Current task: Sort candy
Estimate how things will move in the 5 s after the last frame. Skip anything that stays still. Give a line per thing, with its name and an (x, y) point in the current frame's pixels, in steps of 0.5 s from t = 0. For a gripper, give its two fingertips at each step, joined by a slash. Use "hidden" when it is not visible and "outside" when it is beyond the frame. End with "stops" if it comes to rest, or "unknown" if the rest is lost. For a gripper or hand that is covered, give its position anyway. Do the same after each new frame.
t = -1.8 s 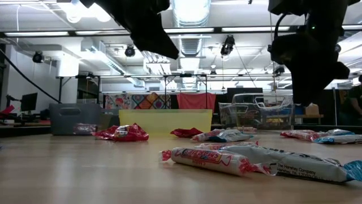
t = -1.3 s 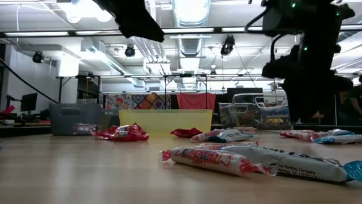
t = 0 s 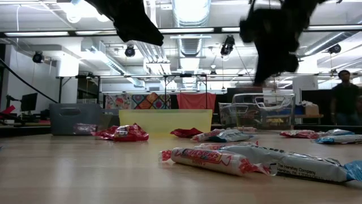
Smarties candy roll: (256, 88) (219, 49) (230, 74) (252, 95) (261, 108) (262, 121) (262, 129) stops
robot's left gripper: (161, 43)/(161, 39) (162, 43)/(162, 39) (161, 43)/(162, 40) (161, 44)/(162, 40) (161, 44)/(162, 41) (160, 45)/(161, 42) (150, 57)/(151, 54) (132, 76)/(129, 71) (125, 106)/(125, 104) (126, 124)/(127, 124) (130, 135)/(131, 136)
robot's right gripper: (253, 82)/(253, 82) (215, 47)/(215, 47) (231, 76)/(231, 76) (253, 92)/(253, 92) (259, 104)/(259, 104) (255, 105)/(261, 104) (241, 76)/(246, 78) (236, 54)/(239, 58) (237, 47)/(239, 52) stops

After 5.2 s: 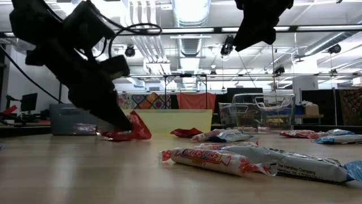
red Skittles packet: (133, 128) (163, 72) (206, 55) (208, 50) (209, 45) (210, 41) (211, 37) stops
robot's left gripper: (130, 128)/(130, 128) (161, 73)/(161, 73) (202, 56)/(202, 56) (205, 48)/(205, 48) (191, 43)/(191, 43) (194, 25)/(195, 22) (203, 30)/(204, 27) (185, 33)/(184, 33) (193, 24)/(192, 18) (200, 31)/(201, 26) (195, 23)/(195, 23)
robot's right gripper: (234, 45)/(236, 50) (217, 35)/(218, 42) (210, 40)/(211, 51) (209, 53)/(209, 56) (210, 50)/(210, 50) (213, 45)/(213, 45) stops

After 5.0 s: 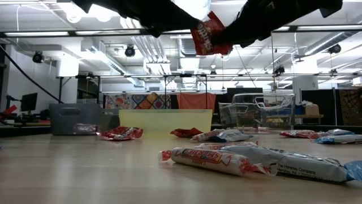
red Skittles packet: (212, 36) (212, 38) (212, 39) (211, 39) (211, 40) (213, 43) (213, 43) (202, 46) (150, 69) (116, 101) (101, 120)
robot's left gripper: (195, 23)/(195, 23) (187, 14)/(187, 13) (201, 28)/(201, 22) (201, 27)/(201, 27) (191, 25)/(191, 25) (194, 24)/(193, 19) (204, 38)/(205, 31) (203, 35)/(203, 35) (139, 53)/(139, 53) (103, 97)/(103, 97) (100, 105)/(101, 105)
robot's right gripper: (213, 44)/(213, 44) (213, 46)/(213, 46) (213, 46)/(213, 46) (213, 46)/(213, 46) (213, 45)/(213, 46) (215, 50)/(215, 50) (215, 49)/(215, 50) (215, 47)/(214, 49) (217, 30)/(217, 38) (219, 39)/(220, 47) (219, 38)/(220, 47)

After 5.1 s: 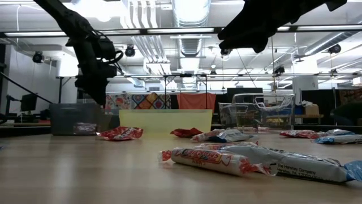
white and blue Hershey's bar: (341, 139) (341, 139) (341, 139) (341, 139) (341, 139) (339, 139) (327, 140) (322, 140) (322, 140) (322, 140) (316, 139)
robot's left gripper: (101, 103)/(103, 103) (129, 72)/(130, 68) (133, 38)/(134, 34) (147, 30)/(147, 25) (158, 35)/(159, 31) (159, 34)/(159, 29) (159, 33)/(159, 27) (166, 38)/(166, 32) (168, 30)/(168, 25) (169, 28)/(169, 23) (169, 28)/(169, 22)
robot's right gripper: (219, 38)/(220, 47) (222, 36)/(224, 50) (289, 61)/(294, 79) (355, 89)/(340, 97) outside/(349, 135) (350, 146)/(348, 145) (319, 117)/(319, 117) (289, 106)/(289, 106) (310, 120)/(305, 121) (335, 147)/(318, 146) (323, 149)/(321, 148)

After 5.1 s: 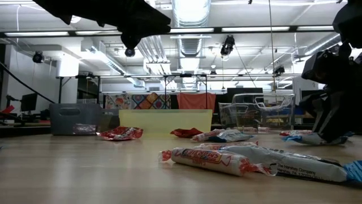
white and blue Hershey's bar: (315, 139) (284, 108) (249, 57) (238, 34) (232, 38) (206, 69) (187, 96) (191, 107) hidden hidden hidden
robot's left gripper: (169, 28)/(169, 22) (170, 24)/(170, 18) (202, 30)/(202, 24) (222, 21)/(221, 15) (217, 19)/(217, 19) (178, 55)/(178, 55) (187, 87)/(187, 87) (189, 102)/(190, 102) (193, 98)/(196, 99) (193, 71)/(194, 71) (176, 50)/(177, 47)
robot's right gripper: (321, 146)/(319, 146) (285, 111)/(284, 112) (249, 57)/(249, 59) (237, 37)/(237, 40) (234, 32)/(233, 44) (233, 25)/(230, 44) (230, 29)/(229, 45) (233, 40)/(233, 52) (233, 40)/(233, 53) (238, 47)/(240, 60) (284, 81)/(289, 92)

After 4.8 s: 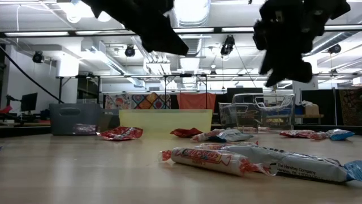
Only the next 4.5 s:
Smarties candy roll: hidden hidden hidden hidden hidden hidden hidden hidden (325, 108) (275, 99)
robot's left gripper: (185, 53)/(186, 50) (172, 50)/(173, 47) (173, 49)/(174, 45) (173, 49)/(174, 46) (173, 50)/(174, 46) (173, 50)/(173, 46) (173, 50)/(173, 46) (173, 50)/(173, 46) (172, 51)/(173, 48) (167, 58)/(168, 55)
robot's right gripper: (263, 76)/(268, 86) (330, 72)/(326, 86) outside outside outside outside outside outside (324, 110)/(320, 110) (253, 83)/(253, 84)

